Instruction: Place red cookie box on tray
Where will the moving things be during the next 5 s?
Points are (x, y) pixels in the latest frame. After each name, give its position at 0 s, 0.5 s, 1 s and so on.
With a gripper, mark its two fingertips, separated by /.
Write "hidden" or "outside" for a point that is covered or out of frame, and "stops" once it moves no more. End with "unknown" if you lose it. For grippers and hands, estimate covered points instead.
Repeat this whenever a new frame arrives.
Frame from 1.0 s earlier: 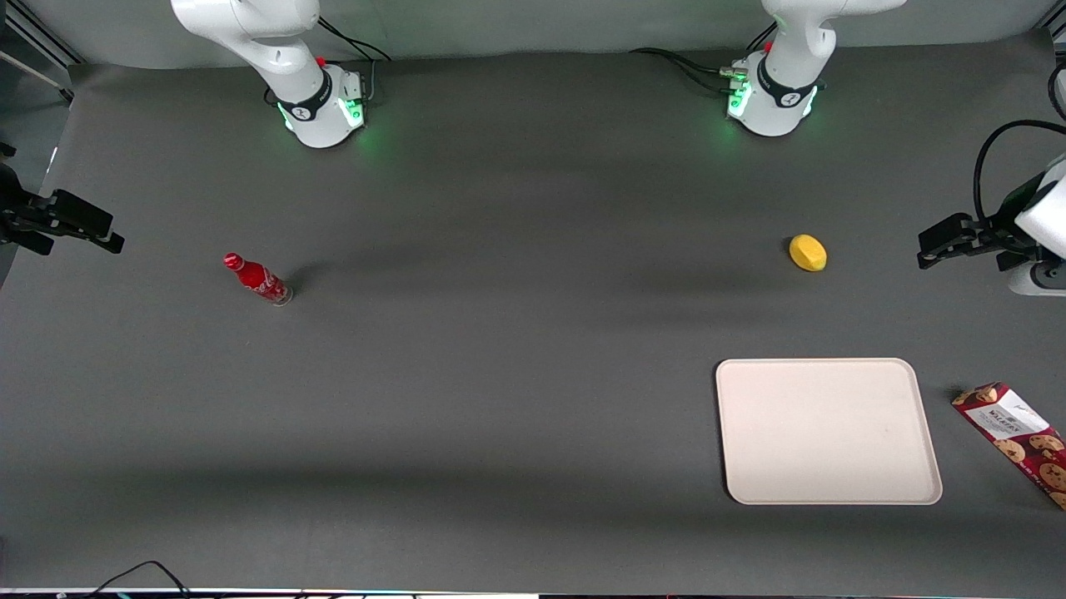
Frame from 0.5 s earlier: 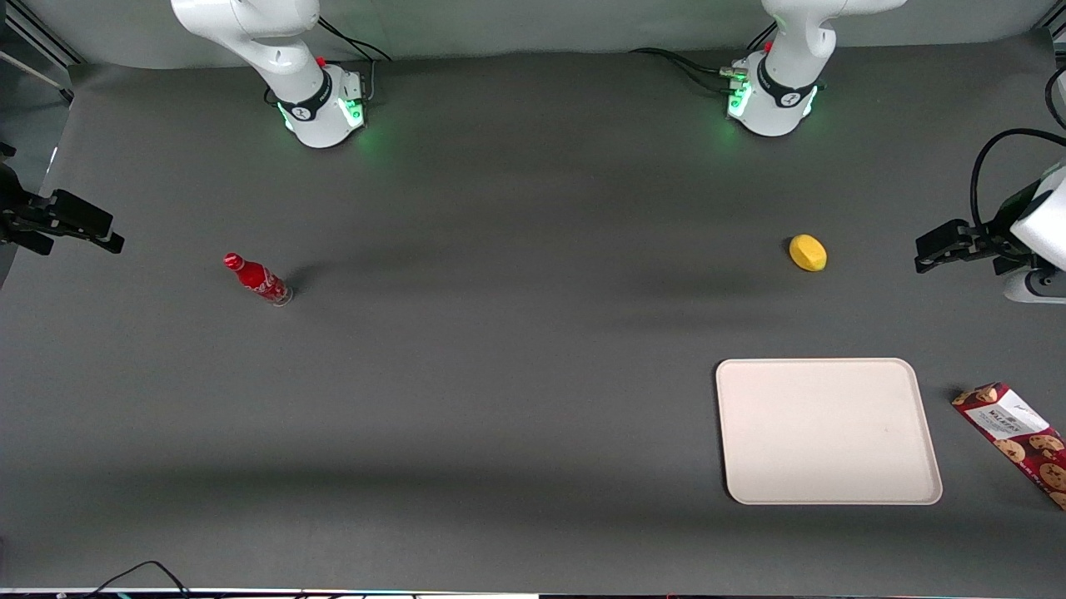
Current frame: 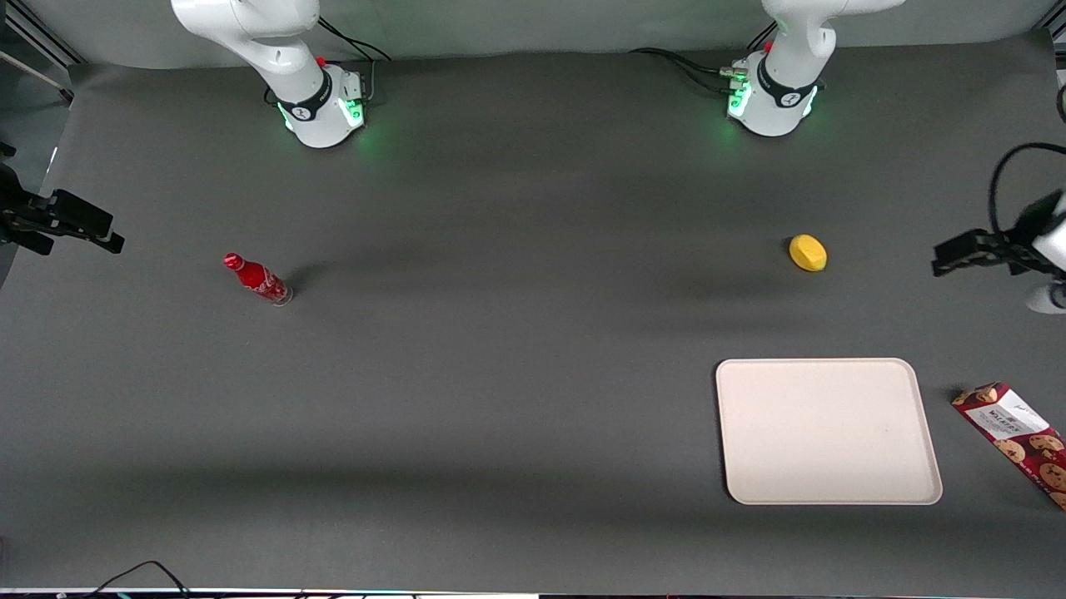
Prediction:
red cookie box: (1028, 448) (1028, 448) (1028, 448) (1028, 448) (1028, 448) (1028, 447) (1028, 446) (1035, 432) (1044, 415) (1012, 416) (968, 423)
gripper: (938, 270)/(1008, 269) (1016, 326)/outside (1031, 379)/outside (1038, 410)/outside (1026, 426)/outside (1014, 436)/(1059, 419) (1015, 443)/(1053, 428) (1029, 436)/(1035, 435) (1042, 409)/(1047, 407) (1008, 393)/(1013, 393) (959, 411)/(965, 412)

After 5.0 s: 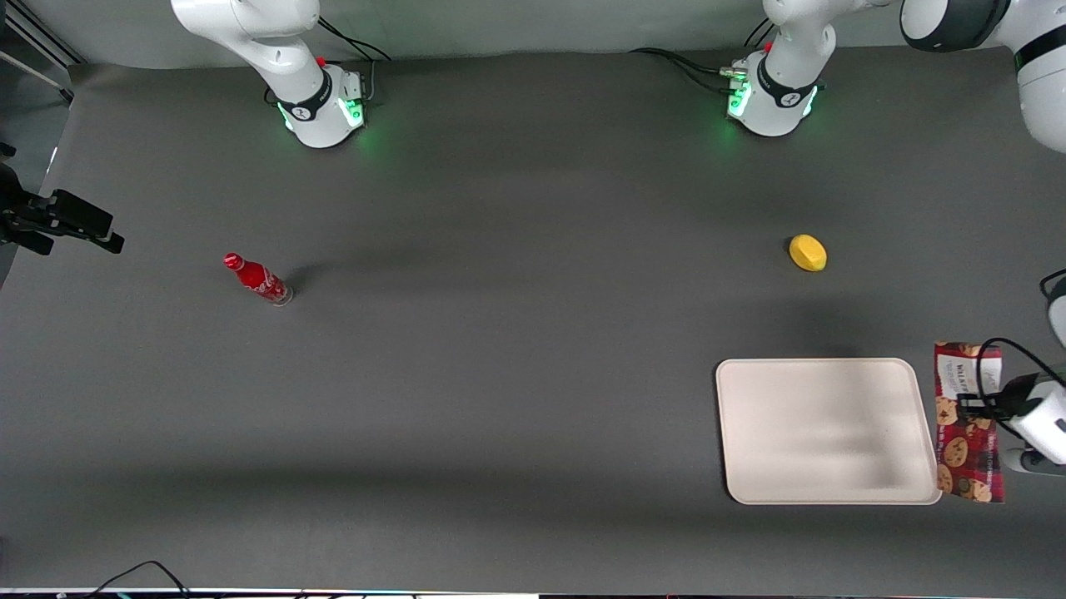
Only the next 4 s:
red cookie box: (968, 423) (946, 431) (925, 439) (917, 436) (908, 434) stops
gripper: (959, 411)/(965, 412) (933, 425)/(937, 425) (915, 433)/(920, 434) (907, 431)/(912, 431) (895, 431)/(920, 432) (892, 419)/(942, 421) (933, 349)/(992, 349) (901, 234)/(965, 230) (872, 232)/(934, 228)

